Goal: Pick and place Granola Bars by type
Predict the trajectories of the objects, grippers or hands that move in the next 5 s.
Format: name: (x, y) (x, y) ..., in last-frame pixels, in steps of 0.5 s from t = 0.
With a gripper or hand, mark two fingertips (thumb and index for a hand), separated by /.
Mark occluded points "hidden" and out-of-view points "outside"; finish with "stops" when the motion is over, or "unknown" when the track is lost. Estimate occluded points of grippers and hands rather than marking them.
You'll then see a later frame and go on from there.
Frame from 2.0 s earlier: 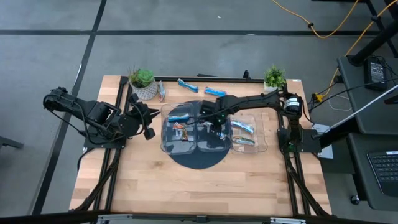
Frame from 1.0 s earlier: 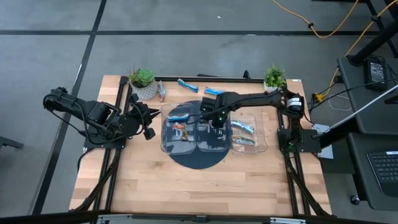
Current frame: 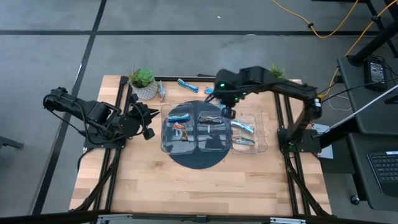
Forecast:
blue and silver granola bar: (223, 108) (238, 114) (249, 121) (246, 129) (243, 132) stops
robot's left gripper: (159, 111)/(159, 112) (159, 111)/(159, 112) (159, 111)/(159, 112) (159, 110)/(159, 111) (159, 109)/(160, 110) (166, 100)/(167, 101) (176, 78)/(177, 80) (182, 64)/(184, 70) (182, 73)/(181, 82) (187, 80)/(185, 87) (186, 84)/(185, 87)
robot's right gripper: (222, 104)/(222, 103) (239, 104)/(239, 103) (250, 121)/(250, 121) (246, 130)/(246, 129) (244, 132)/(245, 128) (233, 119)/(235, 112) (231, 100)/(233, 91) (237, 87)/(241, 79) (239, 76)/(244, 69) stops

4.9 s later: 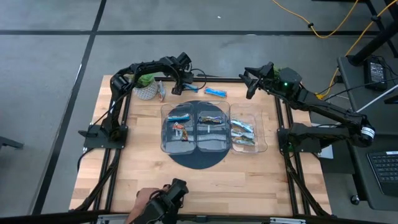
blue granola bar: (188, 85) (190, 84) (200, 71) (204, 64) (208, 68) (212, 75) (217, 89) (218, 107) (212, 123) (211, 129) (211, 128)
hand on the left: (164, 199)/(169, 187) (165, 202)/(169, 191) (170, 200)/(175, 188) (171, 205)/(176, 193) outside outside outside outside outside outside outside
robot's left gripper: (187, 83)/(185, 88) (186, 86)/(186, 86) (198, 71)/(198, 71) (200, 63)/(200, 63) (203, 63)/(203, 63) (207, 71)/(207, 71) (212, 86)/(212, 86) (217, 103)/(217, 103) (210, 120)/(210, 120) (209, 119)/(207, 121) (207, 85)/(204, 92)

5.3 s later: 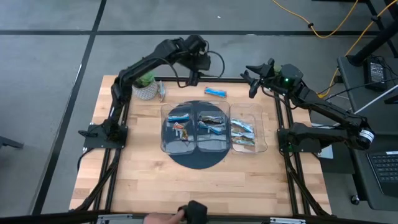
blue granola bar with red end: (215, 92) (215, 92) (215, 92) (215, 92) (215, 92) (215, 92) (218, 85) (221, 76) (224, 67) stops
hand on the left: (180, 222)/(183, 211) (178, 222)/(182, 214) (150, 222)/(152, 214) (141, 222)/(142, 213) (140, 223)/(142, 215) (142, 223)/(143, 216) (140, 222)/(142, 215) (138, 221)/(140, 212) (136, 219)/(138, 210) (156, 221)/(160, 213) (171, 223)/(176, 216)
robot's left gripper: (205, 68)/(204, 75) (216, 52)/(215, 61) (201, 29)/(201, 39) (194, 24)/(196, 34) (194, 26)/(195, 36) (194, 27)/(196, 37) (195, 29)/(196, 39) (187, 29)/(189, 38) (180, 27)/(182, 36) (199, 47)/(198, 56) (213, 49)/(209, 63)
robot's right gripper: (241, 74)/(246, 67) (230, 80)/(233, 72) (217, 84)/(221, 75) (212, 94)/(215, 86) (214, 97)/(216, 90) (215, 94)/(215, 94) (214, 84)/(214, 84) (219, 80)/(219, 80) (223, 73)/(223, 72) (228, 68)/(229, 67) (224, 66)/(224, 66)

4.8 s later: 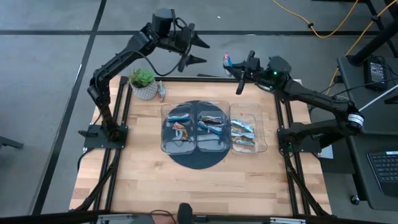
blue granola bar with red end: (228, 65) (226, 67) (226, 70) (225, 70) (224, 71) (208, 73) (185, 92) (181, 103) (178, 114) (175, 125) (175, 126)
robot's left gripper: (209, 48)/(206, 61) (218, 54)/(214, 69) (227, 57)/(223, 71) (228, 62)/(226, 69) (226, 63)/(226, 64) (211, 67)/(211, 67) (190, 88)/(189, 88) (187, 105)/(187, 105) (189, 121)/(189, 122) (182, 128)/(182, 128) (180, 126)/(178, 129)
robot's right gripper: (225, 66)/(225, 66) (224, 67)/(224, 66) (223, 69)/(223, 68) (223, 69)/(223, 69) (222, 73)/(222, 71) (232, 73)/(236, 63) (233, 71)/(238, 61) (236, 66)/(241, 57) (235, 70)/(239, 61) stops

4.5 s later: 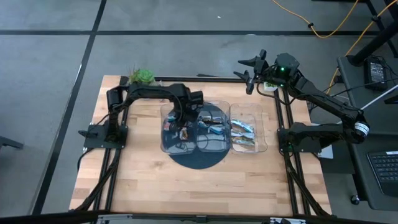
silver and blue granola bar: (162, 91) (162, 91) (162, 91) (162, 91) (162, 91) (162, 91) (162, 91) (163, 91) (167, 89) (176, 82) (186, 75)
hand on the left: outside outside outside (142, 221)/(139, 208) (138, 212)/(137, 198) (142, 212)/(142, 199) (143, 214)/(144, 202) (145, 215)/(146, 203) (147, 218)/(149, 206) (149, 219)/(152, 208) outside
robot's left gripper: (182, 128)/(182, 128) (180, 126)/(178, 129) (184, 106)/(181, 112) (168, 83)/(167, 90) (161, 85)/(159, 90) (164, 89)/(161, 95) (162, 95)/(159, 100) (162, 95)/(161, 96) (167, 92)/(166, 92) (177, 84)/(177, 84) (195, 78)/(195, 79)
robot's right gripper: (235, 72)/(239, 62) (234, 72)/(238, 62) (234, 72)/(238, 62) (234, 74)/(238, 64) (230, 76)/(233, 67) (229, 76)/(233, 67) (229, 77)/(233, 68) stops

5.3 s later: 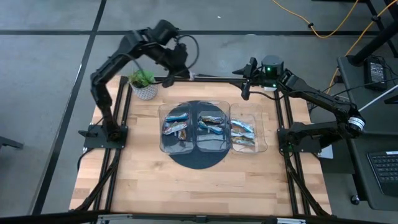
silver and blue granola bar: (185, 75) (176, 89) (172, 105) (175, 122) (176, 132) (177, 143) stops
robot's left gripper: (191, 77)/(191, 77) (181, 77)/(181, 77) (176, 109)/(176, 109) (178, 132)/(178, 132) (177, 135)/(177, 136) (174, 123)/(174, 130) (151, 100)/(150, 108) (151, 119)/(150, 125) (160, 123)/(159, 129) stops
robot's right gripper: (230, 82)/(233, 73) (230, 82)/(233, 73) (230, 83)/(233, 74) (230, 85)/(232, 75) (230, 85)/(231, 76) (230, 85)/(231, 75) (229, 85)/(231, 76) (229, 84)/(232, 76) (228, 85)/(231, 78) (235, 113)/(234, 106) (252, 134)/(252, 134)

